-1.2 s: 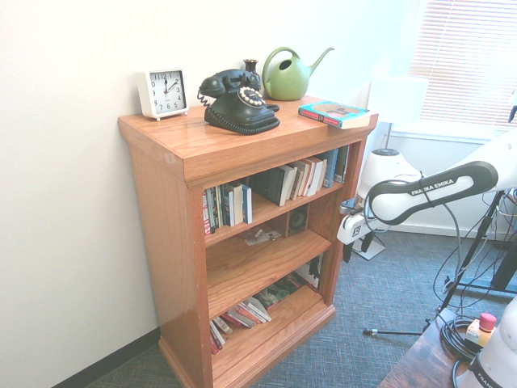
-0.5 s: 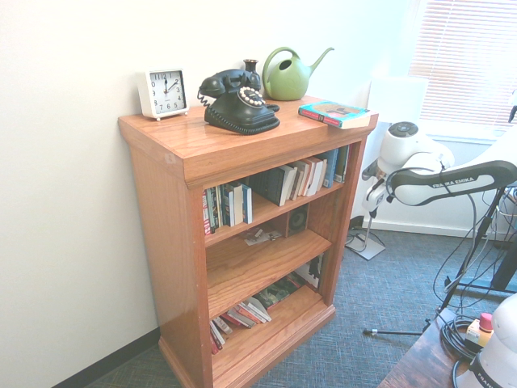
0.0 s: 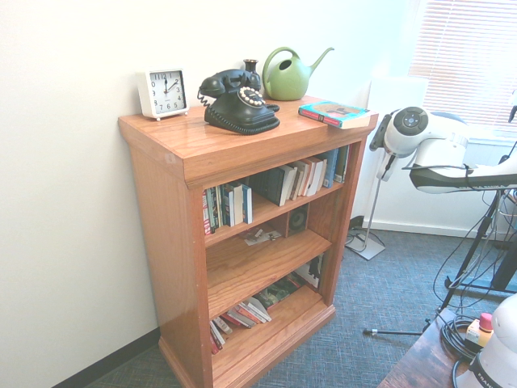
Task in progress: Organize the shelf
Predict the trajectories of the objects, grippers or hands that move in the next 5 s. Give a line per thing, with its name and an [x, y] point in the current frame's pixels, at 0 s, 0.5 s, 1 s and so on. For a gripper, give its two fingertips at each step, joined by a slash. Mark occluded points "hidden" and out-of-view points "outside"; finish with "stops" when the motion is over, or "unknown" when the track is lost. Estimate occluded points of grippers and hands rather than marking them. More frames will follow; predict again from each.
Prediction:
teal and red book: [335, 114] [335, 114] [335, 114] [335, 114] [335, 114] [335, 114] [336, 112] [351, 107] [376, 121] [366, 163] [330, 198]
robot gripper: [382, 174]/[390, 151] [380, 149]/[386, 122] [362, 141]/[368, 114] [345, 136]/[349, 109] [338, 134]/[342, 108] [337, 128]/[340, 110] [338, 121]/[340, 112] [354, 115]/[358, 106] [381, 129]/[387, 121] [373, 171]/[379, 164] [336, 206]/[343, 200]

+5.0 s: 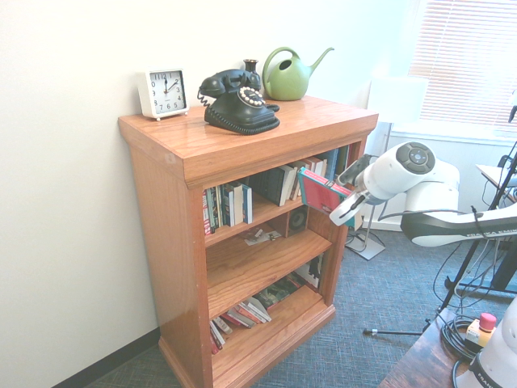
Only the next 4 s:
teal and red book: [330, 198] [306, 204] [289, 207] [276, 207] [265, 204] [256, 200] stops
robot gripper: [336, 206]/[343, 200] [313, 211]/[319, 204] [295, 214]/[301, 207] [281, 213]/[287, 207] [269, 209]/[275, 202] [258, 205]/[265, 199] [249, 207]/[263, 196] [250, 217]/[272, 199] [257, 226]/[279, 207]

